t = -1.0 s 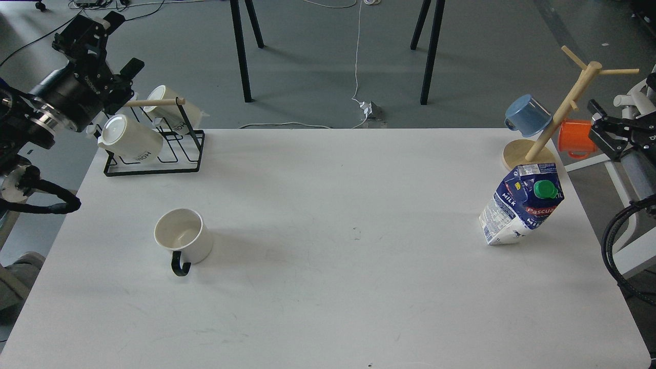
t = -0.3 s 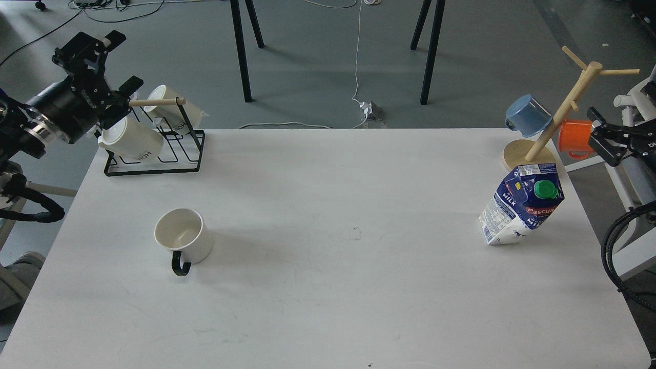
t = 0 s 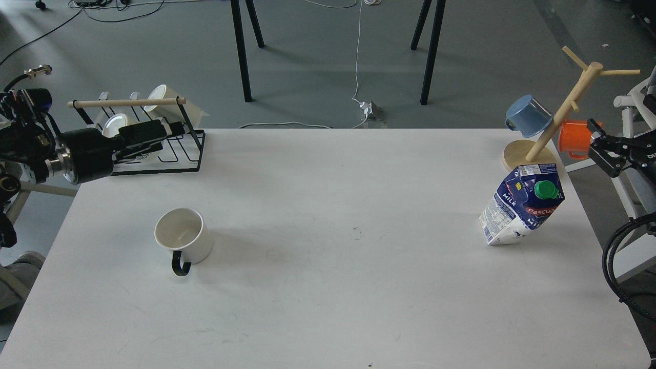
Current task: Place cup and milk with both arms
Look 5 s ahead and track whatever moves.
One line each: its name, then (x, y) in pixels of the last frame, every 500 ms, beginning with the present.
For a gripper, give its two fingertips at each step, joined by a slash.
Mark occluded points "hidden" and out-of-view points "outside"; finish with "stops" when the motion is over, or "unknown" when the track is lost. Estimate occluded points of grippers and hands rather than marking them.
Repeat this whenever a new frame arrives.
white mug with black handle: (183, 239) (183, 239) (183, 239) (182, 241) (202, 204) (291, 215) (328, 235) (330, 247) (338, 244) stops
robot's left gripper: (176, 158)/(147, 160) (155, 231)/(126, 207) (158, 250)/(133, 229) (157, 248)/(155, 246) (172, 215)/(172, 215) (292, 210)/(292, 209) (311, 245)/(308, 241) (313, 256)/(303, 244) (322, 233)/(302, 217) (256, 139)/(242, 156) (195, 128)/(197, 157)
robot's right gripper: (645, 97)/(591, 119) (644, 124)/(592, 144) (643, 127)/(591, 147) (643, 135)/(592, 154) (642, 141)/(592, 159) (651, 142)/(600, 161) (652, 142)/(600, 161) (650, 146)/(599, 164) (646, 152)/(596, 170) (631, 231)/(586, 246) (566, 233)/(527, 249)

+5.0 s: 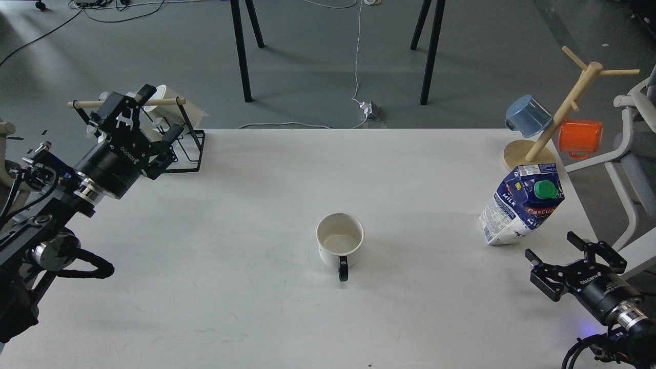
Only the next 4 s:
blue and white milk carton: (521, 204) (521, 204) (518, 203) (506, 201) (447, 194) (403, 219) (397, 224) (392, 228) (392, 227)
robot's left gripper: (195, 128)/(197, 157) (195, 144)/(196, 173) (192, 154)/(192, 182) (192, 158)/(190, 185) (194, 167)/(190, 192) (193, 175)/(188, 200) stops
robot's right gripper: (566, 233)/(527, 249) (546, 213)/(509, 231) (524, 204)/(496, 216) (516, 206)/(500, 212) (462, 194)/(448, 203) (411, 221)/(398, 232) (405, 225)/(391, 238) (415, 225)/(385, 253) (451, 240)/(420, 269)

